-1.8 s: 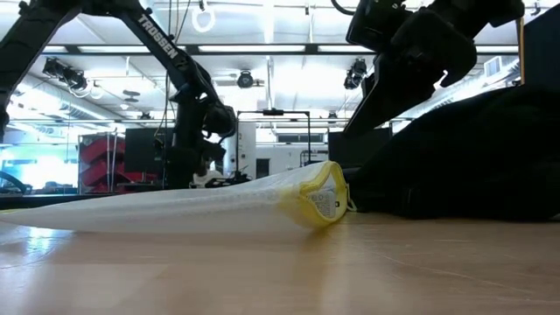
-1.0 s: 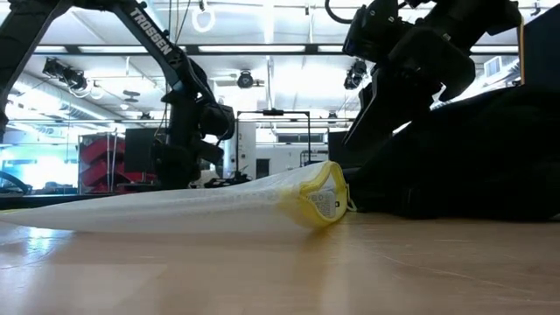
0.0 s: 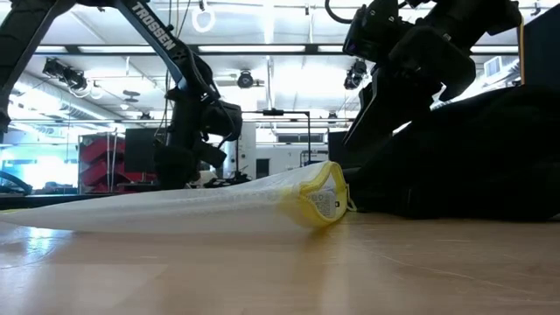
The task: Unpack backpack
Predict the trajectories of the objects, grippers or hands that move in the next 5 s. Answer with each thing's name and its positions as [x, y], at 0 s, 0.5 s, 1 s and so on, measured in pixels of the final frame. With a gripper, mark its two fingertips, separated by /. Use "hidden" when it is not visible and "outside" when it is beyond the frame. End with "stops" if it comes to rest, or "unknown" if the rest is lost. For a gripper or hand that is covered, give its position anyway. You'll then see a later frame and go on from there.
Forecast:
robot's left gripper: [167, 214]/[162, 216] [167, 221]/[166, 225] [168, 221]/[166, 224] [174, 207]/[173, 210] [175, 204]/[173, 209] [173, 187]/[171, 190] [167, 167]/[166, 169] [171, 170]/[172, 167] [167, 197]/[174, 190] [172, 203]/[177, 205] [164, 218]/[169, 223]
robot's right gripper: [347, 148]/[343, 149] [347, 148]/[343, 149] [348, 148]/[344, 149] [348, 148]/[344, 149] [348, 148]/[344, 149] [345, 146]/[341, 147] [343, 144]/[339, 145] [343, 143]/[339, 145] [344, 143]/[339, 145] [340, 139]/[335, 141] [340, 139]/[335, 141]

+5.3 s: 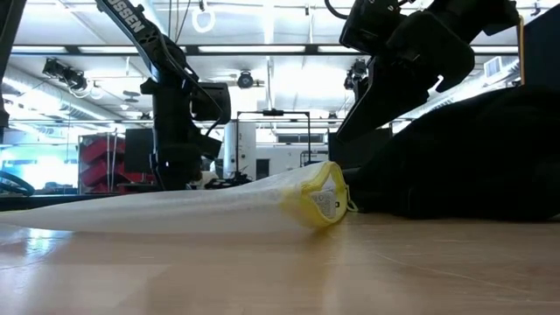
blue smartphone: hidden hidden [189, 144] [202, 129] [223, 104] [247, 99] [275, 124] [296, 85] [393, 51] [378, 122] [359, 146]
robot's left gripper: [165, 219]/[169, 222] [174, 200]/[178, 204] [186, 169]/[190, 174] [208, 104]/[208, 118] [218, 83]/[223, 99] [244, 86]/[251, 102] [249, 93]/[249, 93] [252, 71]/[258, 76] [290, 64]/[301, 57] [309, 79]/[318, 65] [236, 106]/[240, 93]
robot's right gripper: [340, 139]/[335, 141] [340, 139]/[335, 141] [333, 132]/[330, 135] [284, 103]/[288, 110] [271, 74]/[276, 89] [270, 71]/[274, 84] [273, 83]/[274, 83] [293, 40]/[293, 40] outside [376, 92]/[375, 92] [342, 107]/[342, 106]

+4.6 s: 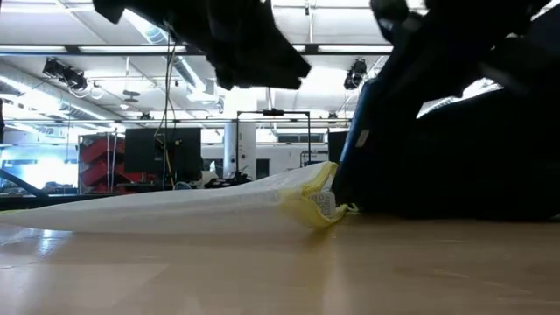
blue smartphone: [369, 140] [357, 147] [344, 154] [332, 158] [319, 159] [311, 163] [309, 163] [308, 164] [307, 164] [306, 164] [302, 166]
white mesh pouch with yellow trim: [201, 205] [200, 204] [198, 203] [197, 200] [197, 195] [197, 192] [197, 192] [197, 192] [197, 192] [200, 192] [201, 188]
robot's left gripper: [297, 84]/[306, 74] [220, 131]/[224, 118] [214, 127]/[218, 112] [216, 124]/[219, 108] [221, 107]/[222, 89] [273, 96]/[270, 87] [266, 82]/[261, 65] [255, 149]/[254, 151] [260, 155]/[263, 170] [284, 161]/[302, 198] [303, 173]/[303, 173]
robot's right gripper: [365, 108]/[364, 107] [336, 101]/[336, 100] [307, 132]/[306, 131] [292, 154]/[291, 151] [293, 159]/[282, 132] [293, 163]/[281, 130] [292, 161]/[281, 130] [291, 162]/[280, 128] stops

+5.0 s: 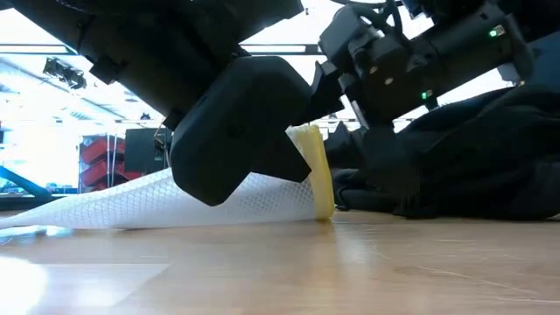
blue smartphone: [302, 166] hidden hidden hidden hidden hidden [302, 181] [299, 184] [289, 187] stops
white mesh pouch with yellow trim: [201, 188] [201, 187] [201, 187] [201, 187] [202, 174] [204, 153] [205, 132] [194, 133] [179, 146] [171, 152] [169, 153]
robot's left gripper: [303, 173]/[303, 173] [305, 176]/[305, 176] [303, 180]/[303, 180] [303, 181]/[303, 181] [303, 183]/[303, 183] [304, 178]/[304, 178] [305, 70]/[305, 70] [278, 63]/[278, 63] [229, 77]/[229, 77] [203, 93]/[203, 93] [203, 95]/[203, 95]
robot's right gripper: [287, 162]/[280, 127] [307, 165]/[294, 132] [356, 151]/[337, 117] [326, 177]/[320, 160] [312, 188]/[310, 181] [315, 204]/[315, 203] [340, 142]/[340, 142] [369, 160]/[368, 160] [352, 176]/[348, 172] [378, 206]/[366, 196] [352, 188]/[340, 174]

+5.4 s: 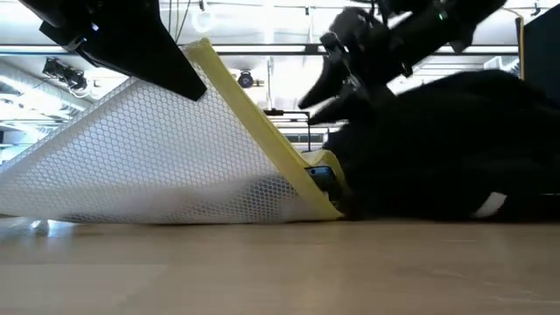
black backpack: [457, 152] [479, 170] [466, 153] [473, 160] [477, 164] [477, 164] [478, 166] [482, 170] [485, 175] [486, 181] [482, 183]
robot's left gripper: [203, 96]/[203, 96] [201, 100]/[201, 100] [199, 103]/[199, 103] stops
robot's right gripper: [309, 126]/[302, 113] [390, 187]/[381, 180] [380, 140]/[371, 136] [377, 112]/[369, 116] [358, 78]/[339, 89] [296, 165]/[293, 163] [341, 205]/[339, 202] [353, 214]/[342, 207] [356, 219]/[333, 201] [378, 225]/[351, 209] [368, 194]/[359, 189]

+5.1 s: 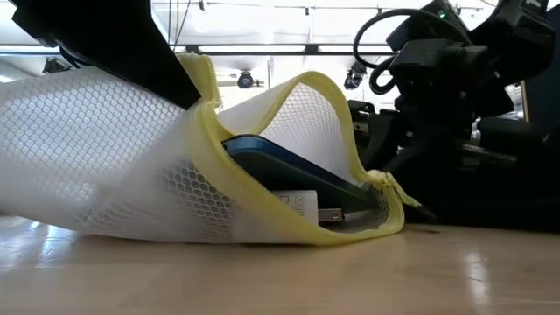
blue smartphone: [276, 179] [273, 176] [260, 177] [281, 116] [312, 88] [297, 140] [290, 148] [285, 153] stops
white mesh pouch with yellow trim: [179, 156] [179, 155] [175, 148] [181, 107] [222, 95] [235, 129] [235, 126] [235, 123] stops
black backpack: [481, 184] [479, 185] [472, 186] [463, 187] stops
robot's left gripper: [198, 106]/[198, 106] [201, 106]/[201, 106] [207, 105]/[207, 105] outside outside [111, 72]/[111, 72] [125, 63]/[127, 59] outside outside [319, 16]/[343, 20] [322, 35]/[335, 42]
robot's right gripper: [368, 190]/[359, 186] [401, 207]/[360, 185] [358, 167]/[357, 166] [353, 27]/[353, 27] outside [356, 49]/[356, 49] [341, 55]/[341, 55] [340, 50]/[340, 50] [338, 43]/[338, 43] stops

